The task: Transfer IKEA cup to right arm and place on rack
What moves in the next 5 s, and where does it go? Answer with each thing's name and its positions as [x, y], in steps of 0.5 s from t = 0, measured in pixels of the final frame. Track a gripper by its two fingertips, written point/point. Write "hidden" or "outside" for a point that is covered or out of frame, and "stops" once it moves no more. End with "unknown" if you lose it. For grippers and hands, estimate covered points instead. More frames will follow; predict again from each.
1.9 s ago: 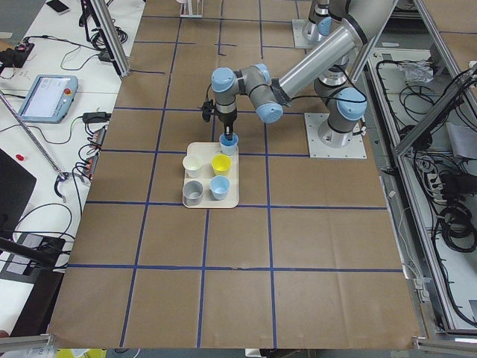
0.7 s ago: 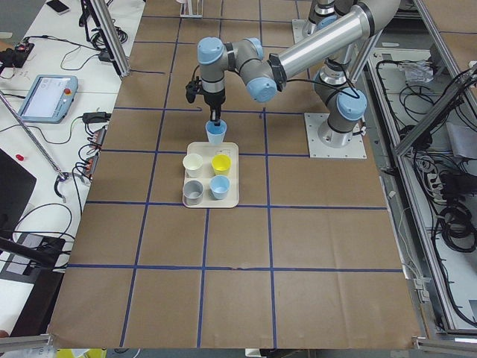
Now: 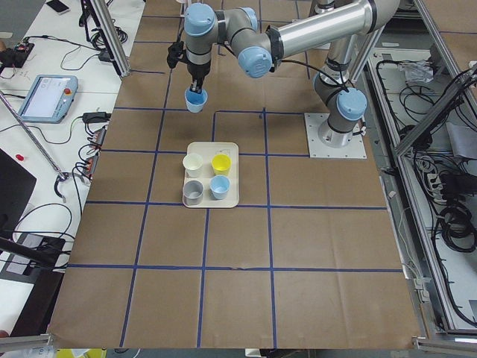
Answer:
light blue cup: [196, 100] [188, 79] [180, 58] [179, 45] [179, 33] [179, 27] [179, 26] [180, 24] [182, 22] stops
robot's left gripper: [199, 93]/[199, 92] [192, 70]/[193, 69] [186, 53]/[187, 52] [185, 44]/[186, 43] [188, 32]/[189, 31] [184, 25]/[184, 25] [187, 24]/[188, 24] [189, 23]/[190, 22] [190, 21]/[190, 21] [192, 19]/[193, 19] [192, 18]/[193, 18]
robot's right gripper: outside outside outside outside outside/[193, 5] outside/[196, 13] outside/[197, 17] [188, 1]/[198, 19] [181, 7]/[191, 25] [175, 9]/[185, 27] [174, 11]/[184, 29]

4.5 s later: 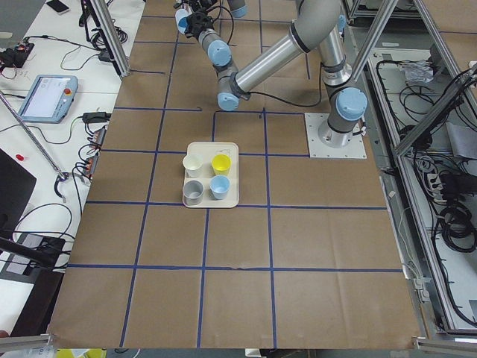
light blue cup: [183, 20] [184, 20] [184, 20] [184, 19] [183, 18] [183, 18] [183, 17] [182, 14] [179, 10] [177, 5] hidden
robot's left gripper: [192, 19]/[193, 19] [192, 18]/[193, 18] [192, 18]/[193, 18] [192, 17]/[193, 17] [192, 17]/[193, 17] [192, 17]/[193, 16] [191, 16]/[193, 15] [184, 20]/[199, 10] [177, 26]/[193, 12] [170, 34]/[184, 16] [166, 50]/[174, 30]
robot's right gripper: [175, 9]/[184, 27] [174, 11]/[184, 29] [177, 13]/[187, 30] [177, 9]/[186, 27] [176, 10]/[185, 26] [176, 11]/[184, 26] [176, 11]/[184, 25] [176, 11]/[184, 25] [174, 9]/[182, 22] [171, 0]/[175, 10] outside

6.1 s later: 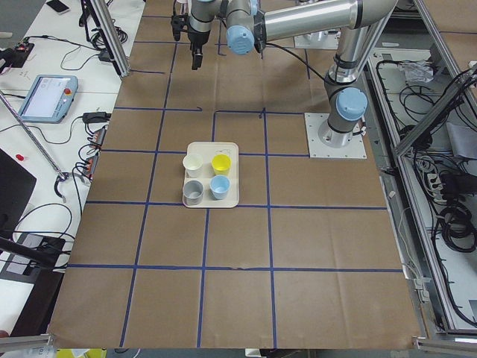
robot's left gripper: [194, 70]/[192, 52] [204, 69]/[202, 54] [207, 69]/[207, 54] [207, 71]/[210, 55] [208, 67]/[211, 52] [212, 68]/[214, 52] [215, 64]/[216, 47] stops

